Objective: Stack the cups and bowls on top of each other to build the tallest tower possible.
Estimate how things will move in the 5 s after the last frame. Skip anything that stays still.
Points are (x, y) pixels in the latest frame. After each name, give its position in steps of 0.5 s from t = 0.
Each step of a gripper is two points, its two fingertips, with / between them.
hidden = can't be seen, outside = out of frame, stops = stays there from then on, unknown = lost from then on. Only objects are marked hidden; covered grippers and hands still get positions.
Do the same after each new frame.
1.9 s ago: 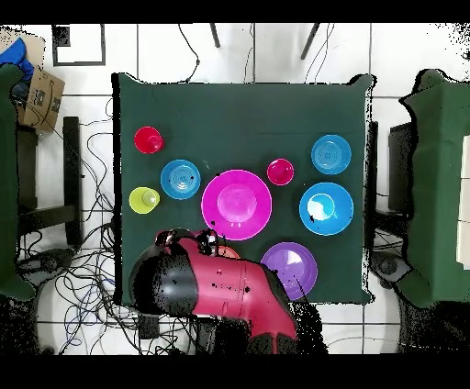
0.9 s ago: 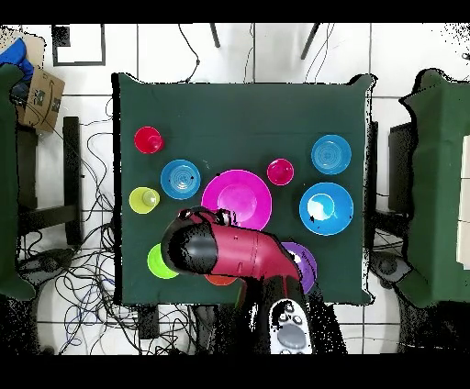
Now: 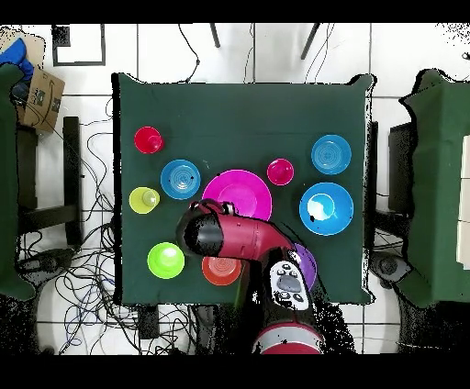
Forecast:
gripper: (209, 202)/(224, 202) (212, 192)/(226, 193) (211, 183)/(226, 184) (205, 180)/(221, 181) (213, 173)/(228, 174) (210, 179)/(225, 179) (196, 184)/(211, 185) (188, 194)/(202, 196) (183, 211)/(197, 214) (181, 232)/(195, 236) (174, 246)/(189, 250)

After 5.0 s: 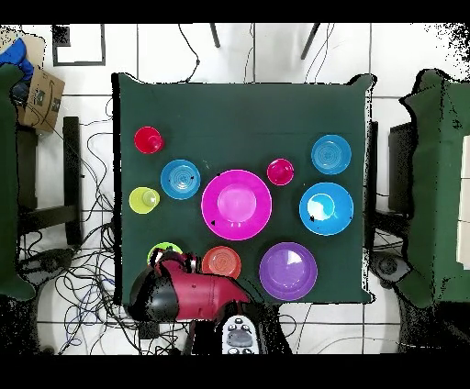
small green bowl: (166, 261) (166, 261) (166, 261) (166, 261) (167, 262) (173, 270) (170, 273) (166, 264) (165, 252) stops
gripper: (173, 247)/(188, 250) (167, 255)/(181, 257) (168, 259)/(183, 261) (173, 261)/(187, 264) (177, 268)/(190, 271) (177, 280)/(190, 281) (175, 286)/(188, 287) (174, 284)/(187, 286) (169, 269)/(182, 272) (166, 260)/(181, 264) (164, 260)/(179, 264)

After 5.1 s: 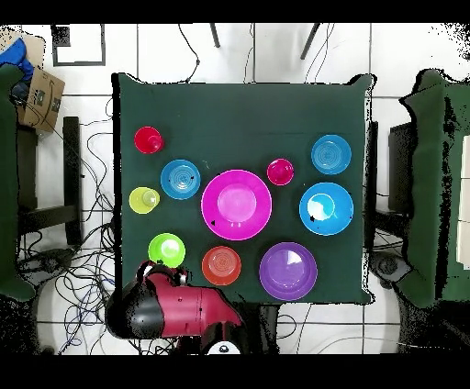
gripper: (164, 261)/(179, 265) (166, 264)/(180, 268) (168, 266)/(182, 269) (169, 268)/(183, 272) (170, 266)/(183, 270) (168, 254)/(181, 258) (168, 247)/(181, 250) (170, 242)/(183, 245) (170, 239)/(183, 242) (164, 233)/(178, 236) (164, 228)/(179, 232)

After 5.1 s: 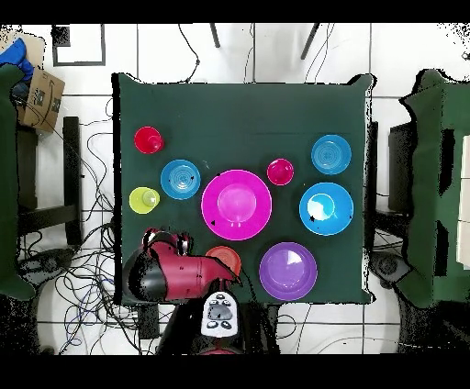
small green bowl: hidden hidden (170, 253) (170, 253) (170, 253) (170, 253) (171, 253) (173, 253) (173, 252) (174, 242) (173, 234)
gripper: (167, 226)/(181, 230) (181, 221)/(195, 226) (184, 226)/(198, 230) (182, 233)/(195, 237) (181, 240)/(194, 243) (183, 248)/(196, 251) (183, 252)/(196, 255) (189, 253)/(191, 253) (188, 250)/(190, 251) (188, 243)/(188, 243) (189, 236)/(189, 236)

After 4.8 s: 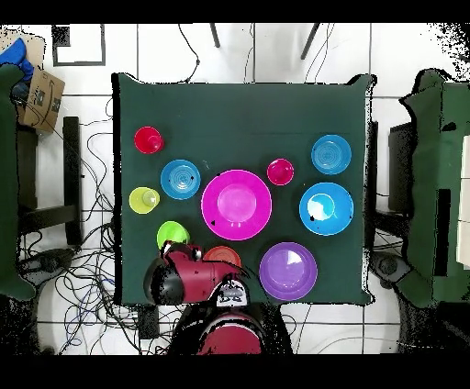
small green bowl: (173, 238) (173, 229) (172, 219) (171, 211) (169, 197) (170, 180) (173, 173) (178, 176) (181, 177) stops
gripper: (188, 240)/(188, 240) (189, 232)/(189, 232) (188, 223)/(188, 223) (187, 214)/(187, 214) (186, 200)/(186, 200) (187, 184)/(187, 184) (188, 177)/(190, 177) (183, 177)/(196, 180) (183, 175)/(196, 179) (189, 170)/(203, 174) (206, 166)/(219, 170)

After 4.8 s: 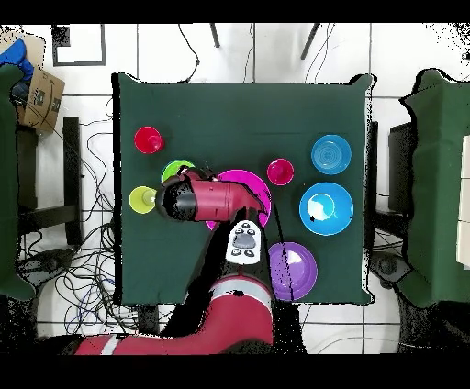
large magenta bowl: (235, 205) (231, 204) (231, 210) (232, 216) stops
gripper: (200, 168)/(214, 172) (208, 163)/(221, 167) (209, 163)/(222, 167) (217, 162)/(230, 167) (225, 164)/(239, 170) (216, 170)/(230, 176) (204, 182)/(217, 187) (200, 188)/(213, 193) (200, 189)/(213, 194) (200, 190)/(213, 195) (197, 200)/(209, 204)

